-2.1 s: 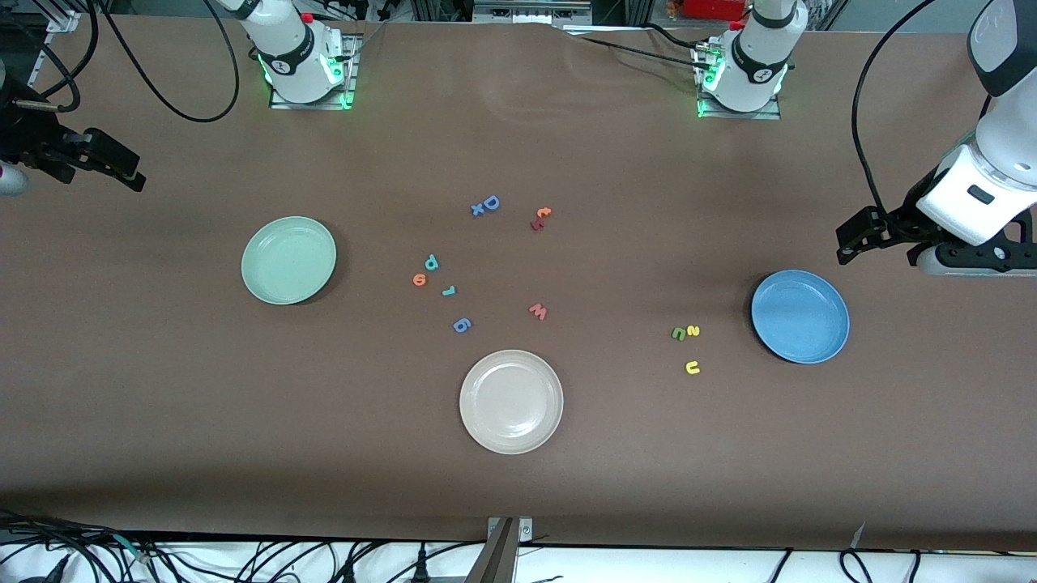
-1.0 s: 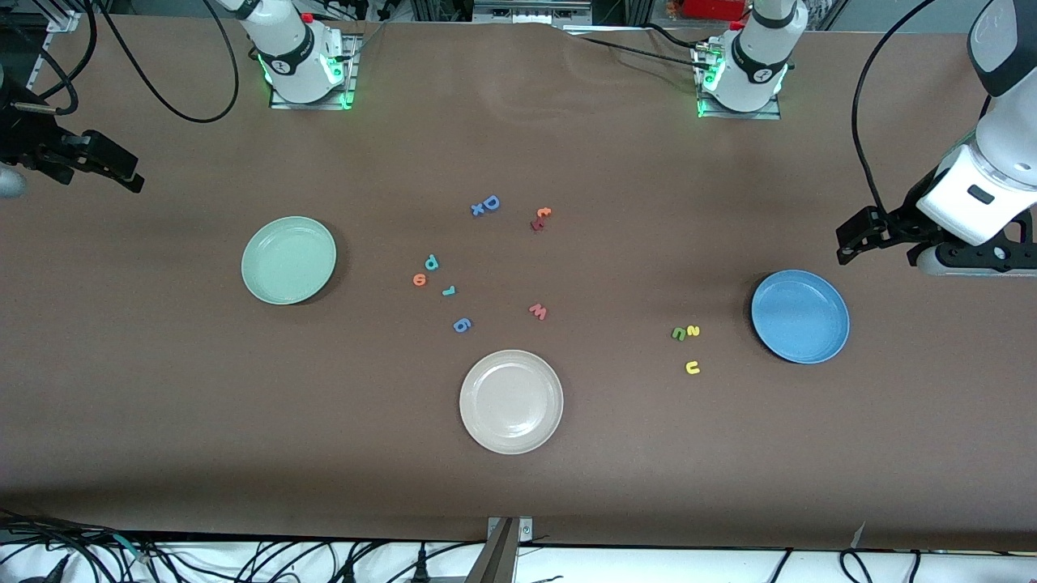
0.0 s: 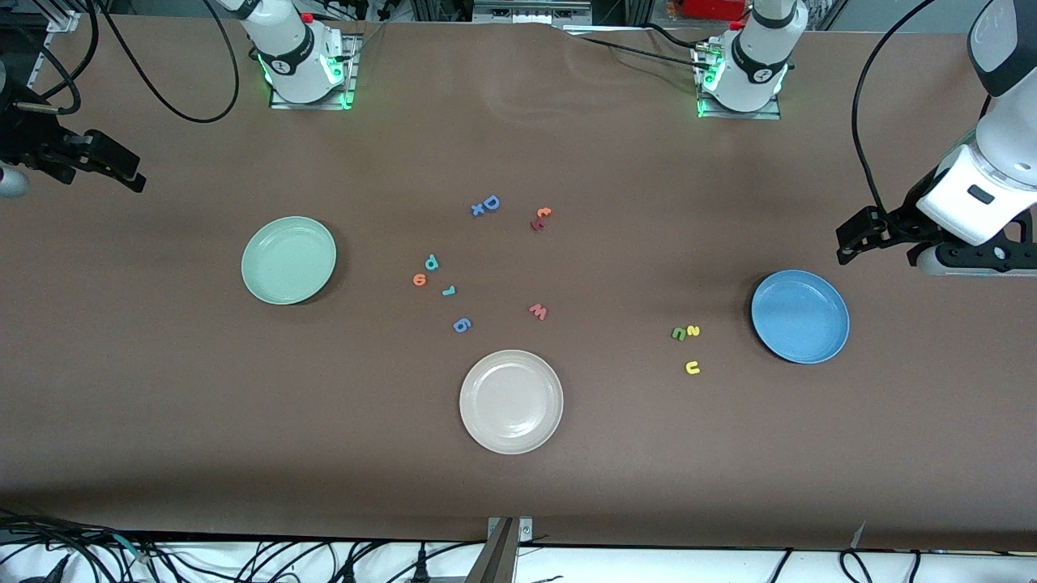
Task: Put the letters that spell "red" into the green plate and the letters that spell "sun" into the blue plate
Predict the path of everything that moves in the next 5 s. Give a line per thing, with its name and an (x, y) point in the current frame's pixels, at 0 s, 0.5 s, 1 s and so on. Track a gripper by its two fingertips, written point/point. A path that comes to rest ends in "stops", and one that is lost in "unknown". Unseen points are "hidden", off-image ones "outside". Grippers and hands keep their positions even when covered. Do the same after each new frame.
robot's left gripper: (842, 257)/(906, 259) (842, 257)/(906, 259) (842, 257)/(906, 259) (842, 257)/(906, 259) (833, 264)/(895, 265) (768, 315)/(820, 318) (716, 346)/(758, 336) (693, 369)/(732, 353) (684, 365)/(723, 352) stops
robot's right gripper: (76, 179)/(140, 187) (76, 179)/(141, 186) (81, 178)/(145, 185) (166, 187)/(229, 189) (274, 213)/(331, 212) (371, 254)/(417, 259) (401, 264)/(442, 269) (406, 261)/(443, 266) (416, 262)/(447, 266) (427, 265)/(444, 267) (426, 266)/(440, 267)

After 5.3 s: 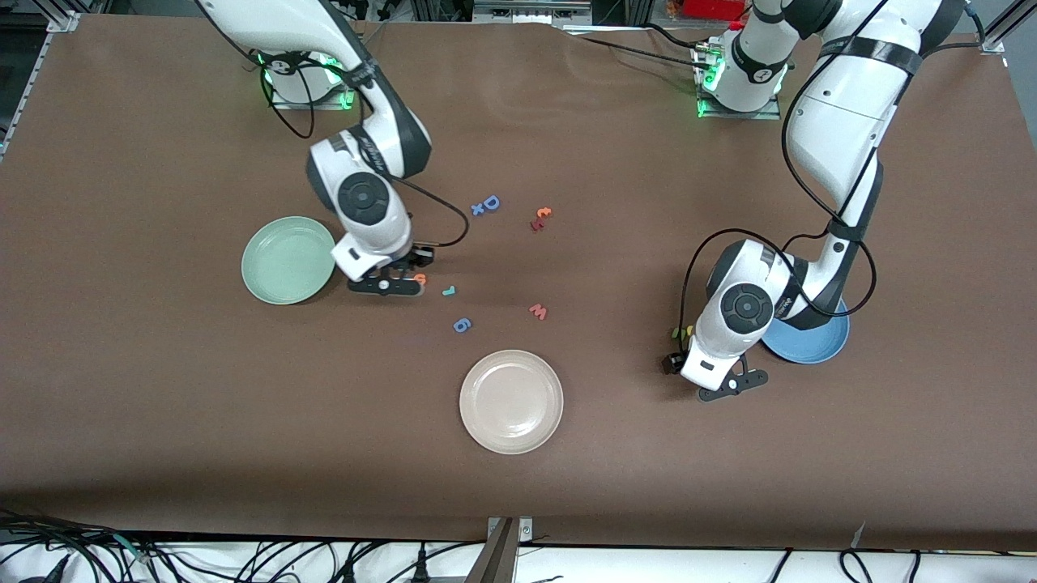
yellow letter u: hidden hidden hidden hidden (775, 364) (791, 341) (794, 325) stops
robot's left gripper: (674, 367)/(712, 355) (681, 368)/(702, 362) (687, 369)/(699, 365) (705, 377)/(718, 373) (755, 366)/(768, 366) (779, 335)/(793, 336) (803, 316)/(816, 317) (786, 312)/(822, 315) (728, 321)/(772, 319) (691, 327)/(733, 322) (674, 334)/(717, 342)
robot's right gripper: (393, 266)/(407, 266) (308, 265)/(323, 265) (282, 256)/(296, 255) (266, 259)/(307, 257) (329, 276)/(373, 272) (385, 287)/(421, 286) (400, 284)/(429, 284) (412, 283)/(425, 283) (388, 288)/(401, 288) (302, 280)/(315, 278) (258, 263)/(270, 260)

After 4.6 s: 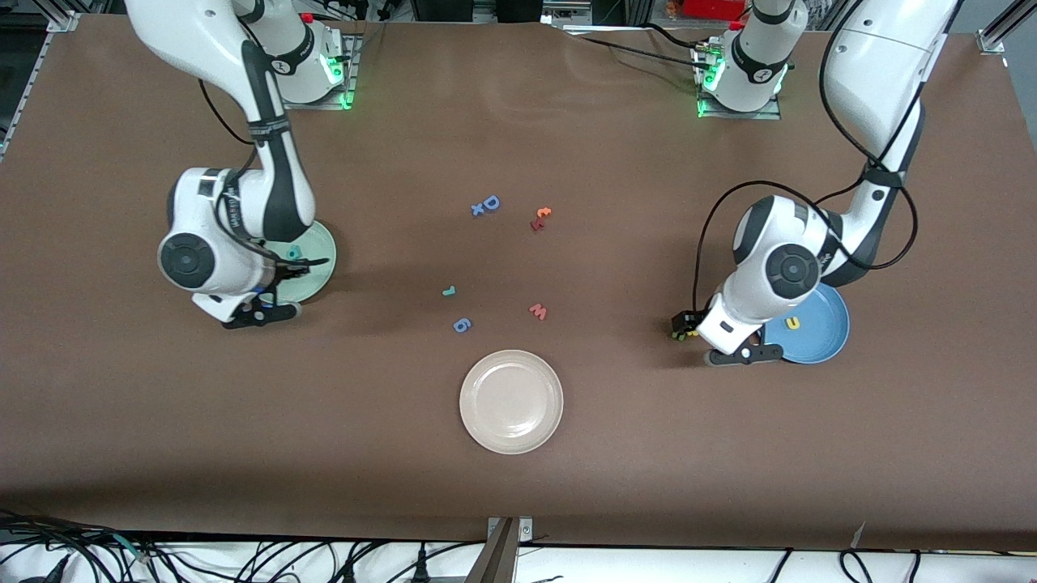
robot's left gripper: (681, 328)/(723, 325) (672, 337)/(714, 350) (659, 328)/(696, 352) (664, 321)/(698, 346) (664, 323)/(693, 345) (662, 324)/(688, 344) (664, 325)/(687, 343) (670, 329)/(686, 341) (674, 332)/(683, 339) (695, 335)/(706, 342) (754, 338)/(764, 346)
robot's right gripper: (279, 275)/(292, 272) (256, 262)/(270, 260) (244, 265)/(283, 258) (314, 276)/(357, 273) (395, 283)/(435, 288) (431, 292)/(455, 296) (438, 294)/(454, 296) (441, 293)/(453, 295) (387, 292)/(400, 292) (307, 269)/(319, 267) (290, 258)/(305, 255)

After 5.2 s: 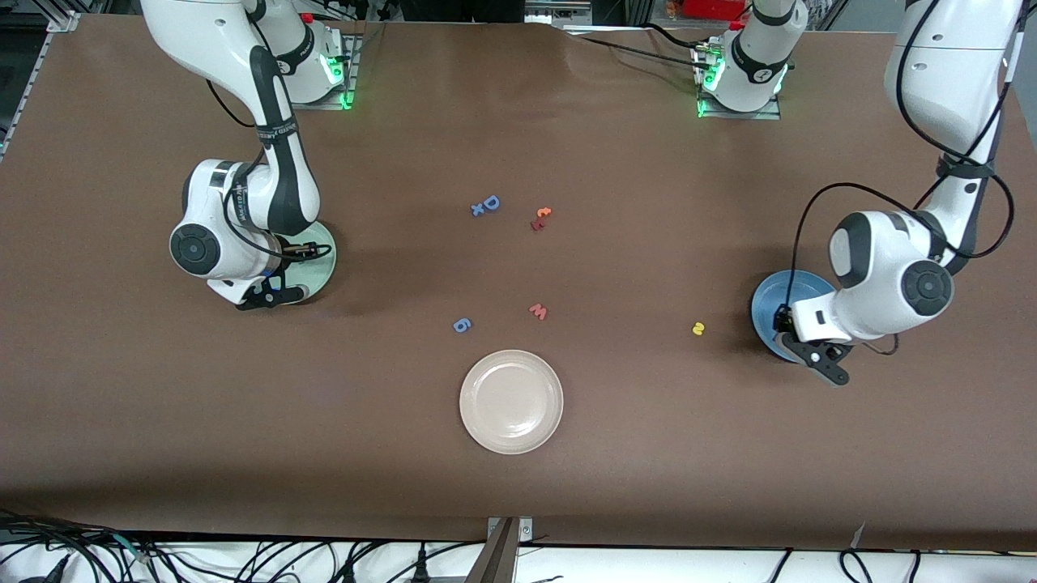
robot's left gripper: (778, 338)/(789, 345) (790, 328)/(810, 343) (769, 324)/(806, 346) (707, 325)/(747, 336) (688, 317)/(721, 332) (682, 317)/(712, 333) (686, 320)/(709, 333) (691, 325)/(702, 331) (698, 328)/(707, 333) (752, 334)/(761, 340) (796, 334)/(805, 341)
robot's right gripper: (286, 259)/(311, 255) (277, 263)/(323, 256) (219, 252)/(274, 243) (125, 214)/(190, 206) (89, 189)/(153, 187) (107, 186)/(173, 181) stops

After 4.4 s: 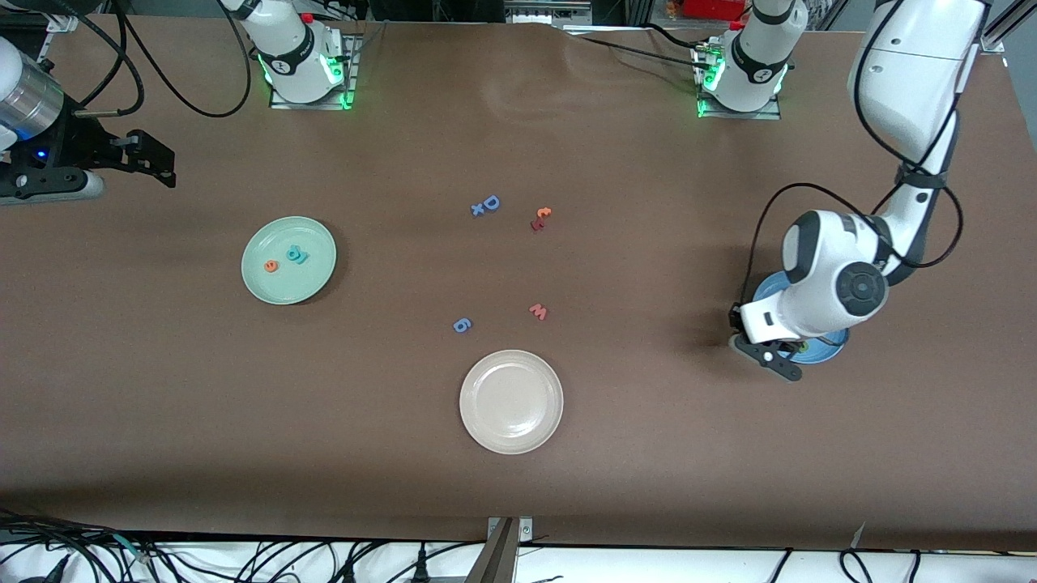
robot's left gripper: (740, 333)/(749, 338) (794, 335)/(803, 341) (789, 327)/(814, 346) (784, 322)/(821, 350) (802, 335)/(842, 363) (849, 323)/(905, 342) (866, 280)/(927, 288) (865, 274)/(925, 281) stops

